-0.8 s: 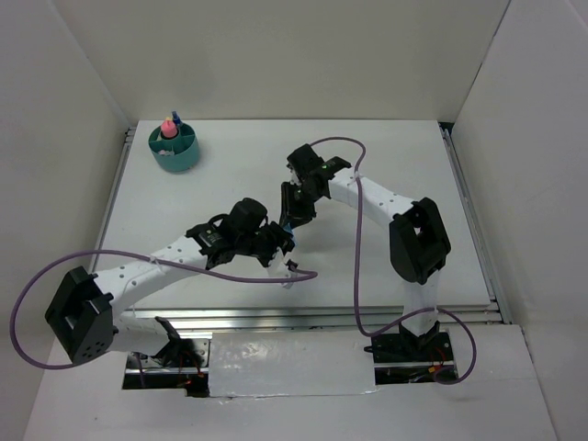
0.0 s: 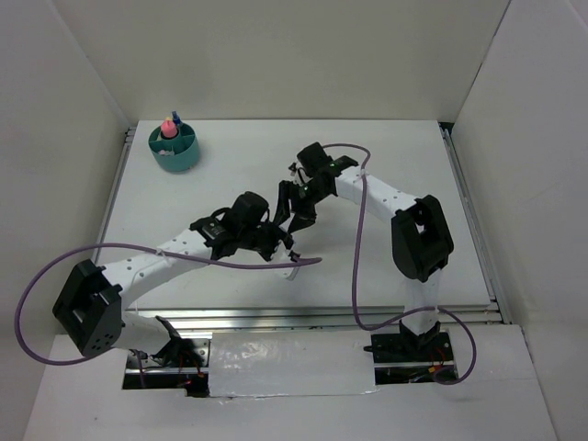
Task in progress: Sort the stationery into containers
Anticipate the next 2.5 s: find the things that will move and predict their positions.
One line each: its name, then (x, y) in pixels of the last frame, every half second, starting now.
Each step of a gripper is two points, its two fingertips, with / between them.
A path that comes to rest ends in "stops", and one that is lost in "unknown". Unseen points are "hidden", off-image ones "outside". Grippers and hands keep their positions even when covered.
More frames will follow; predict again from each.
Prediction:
small light blue stationery item: hidden (219, 142) (191, 114) (185, 124) (185, 130) hidden
robot's left gripper: (290, 238)/(289, 241) (232, 151)/(234, 155) (191, 102)/(194, 104) (185, 115)/(188, 117) (185, 127)/(189, 129) (177, 114)/(201, 127)
robot's right gripper: (274, 227)/(288, 231) (345, 167)/(354, 182) (336, 178)/(345, 192) (335, 178)/(345, 192) (335, 178)/(345, 192) (342, 178)/(356, 189)

